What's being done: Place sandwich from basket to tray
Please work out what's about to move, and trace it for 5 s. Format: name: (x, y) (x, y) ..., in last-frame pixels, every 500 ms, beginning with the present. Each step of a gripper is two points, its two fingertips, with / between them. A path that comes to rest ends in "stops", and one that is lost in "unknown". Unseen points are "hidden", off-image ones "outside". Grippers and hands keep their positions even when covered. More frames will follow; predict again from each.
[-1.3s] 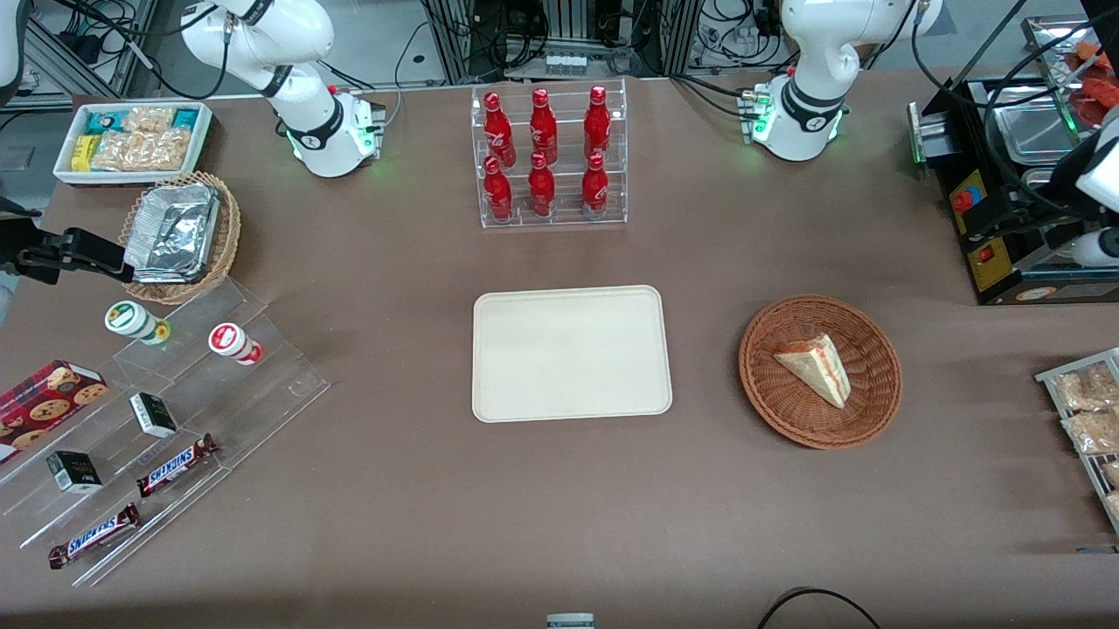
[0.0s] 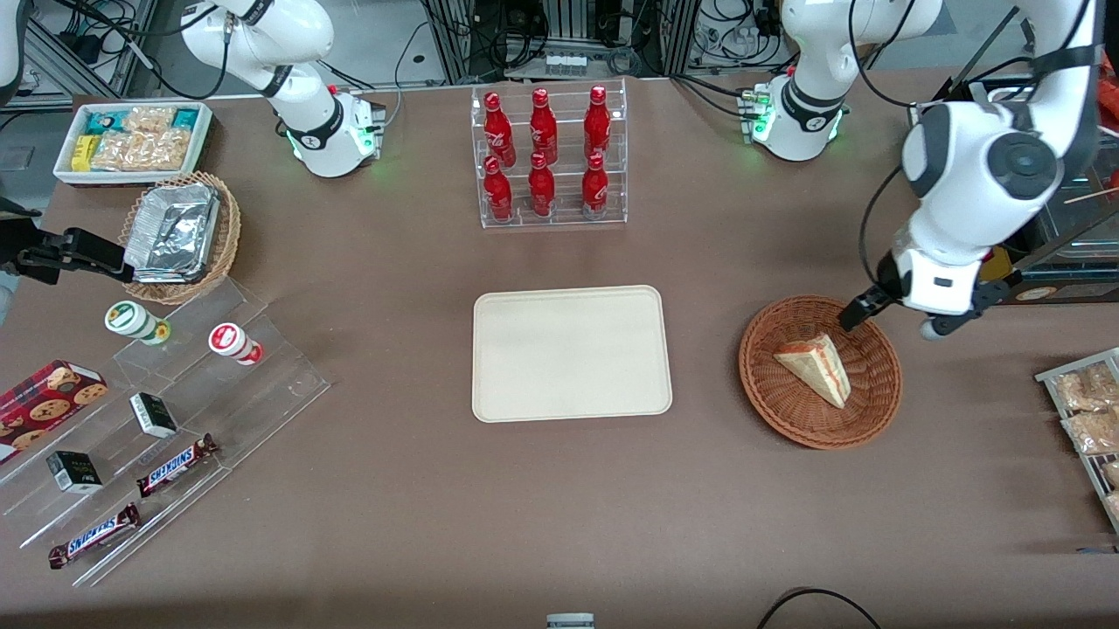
triangular sandwich: (817, 369) (817, 369) (817, 369) (817, 369) (835, 362) (747, 355) (635, 362) (575, 368) (564, 364) stops
gripper: (845, 326)/(885, 298) (821, 339)/(853, 309) (807, 361)/(836, 331) (806, 360)/(820, 345) (828, 346)/(834, 341) (756, 309)/(764, 305) (610, 327)/(618, 325) (568, 339)/(575, 338) (557, 336)/(564, 335) (544, 334)/(571, 332) (571, 332)/(625, 317)

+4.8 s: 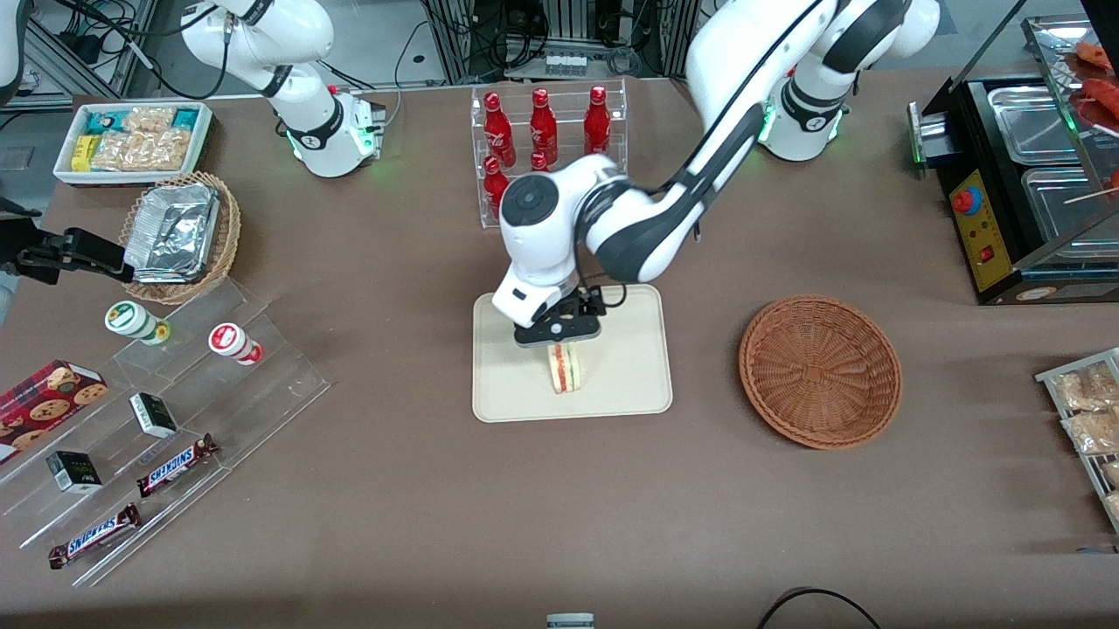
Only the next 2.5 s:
gripper: (540, 332)/(587, 325) (645, 338)/(702, 316) (780, 291)/(845, 274) (864, 261)/(934, 254) (936, 258)/(1007, 254) (958, 257)/(1032, 258)

